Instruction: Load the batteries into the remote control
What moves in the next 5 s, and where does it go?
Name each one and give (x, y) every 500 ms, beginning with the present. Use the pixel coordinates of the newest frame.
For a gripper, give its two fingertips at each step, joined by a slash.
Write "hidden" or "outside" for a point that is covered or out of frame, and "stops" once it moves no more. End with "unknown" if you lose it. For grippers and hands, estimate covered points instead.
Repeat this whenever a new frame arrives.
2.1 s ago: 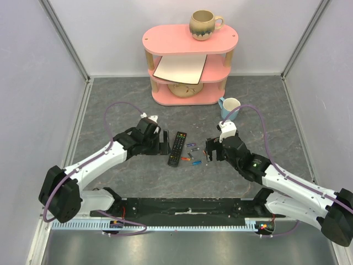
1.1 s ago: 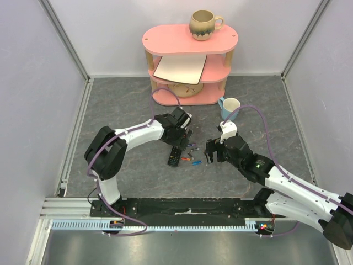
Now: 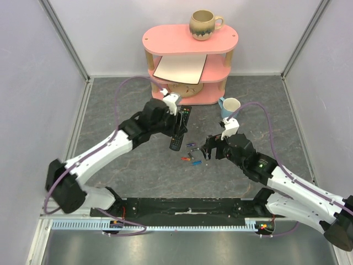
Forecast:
black remote control: (180, 128) (175, 136) (174, 134) (174, 133) (174, 134) (175, 133) (176, 131) (179, 141) (176, 139) (175, 139) (170, 138)
robot's left gripper: (177, 127)/(187, 131) (175, 134)/(180, 136) (175, 131)/(176, 134) (177, 130)/(177, 133) (177, 131)/(177, 135) (177, 131)/(177, 134) (172, 130)/(175, 133) (171, 127)/(180, 129) (176, 135)/(183, 136) (181, 135)/(182, 135) (173, 133)/(175, 133)
robot's right gripper: (201, 147)/(217, 142) (189, 146)/(200, 138) (181, 152)/(187, 143) (175, 154)/(180, 146) (173, 152)/(176, 145) (172, 153)/(173, 148) (178, 151)/(183, 143) (183, 156)/(190, 148) (179, 153)/(186, 146) (179, 152)/(187, 145) (178, 152)/(194, 139)

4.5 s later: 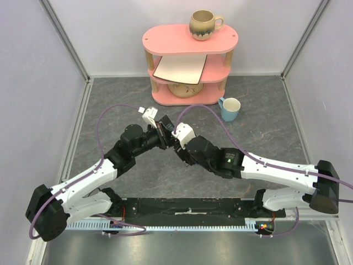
black remote control: (176, 139) (171, 138) (166, 137) (162, 136) (159, 135) (158, 135) (157, 135) (156, 135) (155, 134) stops
robot's left gripper: (181, 135)/(182, 135) (174, 133)/(176, 133) (170, 134)/(172, 134) (167, 131)/(168, 131) (164, 132)/(166, 132) (164, 132)/(166, 132) (163, 132)/(165, 132) (162, 131)/(164, 131) (161, 131)/(163, 131) stops
robot's right gripper: (179, 153)/(187, 145) (178, 153)/(193, 139) (182, 148)/(198, 141) (173, 146)/(187, 142) (168, 141)/(182, 138) (168, 138)/(181, 136) (167, 138)/(180, 136) (166, 137)/(177, 137) (166, 138)/(177, 137) (168, 139)/(180, 138) (164, 138)/(177, 138)

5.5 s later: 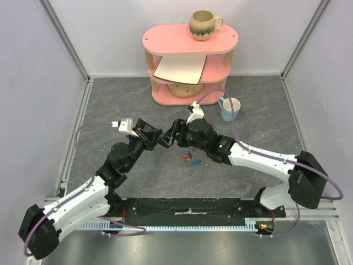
black remote control: (153, 133) (153, 133) (153, 133) (153, 133) (152, 132) (152, 132) (155, 133) (160, 135) stops
robot's left gripper: (159, 129)/(161, 129) (158, 129)/(160, 129) (158, 130)/(160, 130) (158, 130)/(160, 130) (158, 129)/(160, 129) (156, 127)/(159, 127) (161, 127)/(163, 127) (167, 131)/(169, 131) (168, 131)/(169, 132) (167, 130)/(168, 131) (166, 129)/(167, 130)
robot's right gripper: (162, 136)/(175, 137) (162, 135)/(174, 136) (162, 136)/(173, 137) (163, 136)/(173, 137) (164, 136)/(175, 137) (170, 139)/(183, 141) (171, 141)/(184, 141) (173, 143)/(184, 141) (170, 140)/(182, 139) (169, 138)/(180, 138) (168, 136)/(179, 137)

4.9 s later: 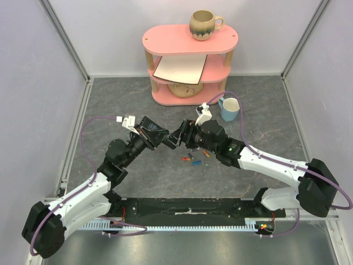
robot's left gripper: (166, 129)/(167, 130) (164, 129)/(166, 130) (164, 131)/(166, 131) (163, 131)/(165, 131) (162, 130)/(164, 131) (161, 124)/(163, 125) (168, 128)/(169, 129) (174, 132)/(176, 132) (171, 130)/(173, 130) stops
robot's right gripper: (168, 136)/(179, 137) (167, 136)/(178, 137) (167, 138)/(178, 139) (167, 138)/(178, 139) (169, 138)/(180, 140) (177, 141)/(190, 143) (185, 138)/(198, 136) (181, 140)/(193, 139) (174, 137)/(187, 137) (172, 136)/(185, 137) (172, 136)/(184, 138)

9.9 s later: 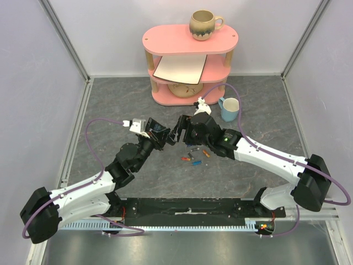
black remote control: (161, 131) (159, 133) (160, 135) (160, 135) (160, 134) (161, 133) (159, 127) (158, 125) (160, 132) (163, 140) (164, 141)
robot's left gripper: (167, 128)/(169, 128) (165, 129)/(167, 130) (165, 131)/(167, 132) (164, 132)/(167, 132) (163, 130)/(166, 131) (164, 129)/(166, 130) (163, 117)/(166, 118) (162, 120)/(165, 120) (164, 129)/(165, 130) (172, 139)/(173, 139) (174, 140)/(174, 141)
robot's right gripper: (171, 134)/(185, 136) (168, 136)/(182, 138) (168, 139)/(182, 141) (167, 140)/(181, 142) (167, 139)/(180, 141) (168, 138)/(181, 140) (176, 147)/(190, 149) (180, 140)/(194, 140) (187, 143)/(200, 140) (189, 148)/(201, 140) (185, 154)/(197, 143)

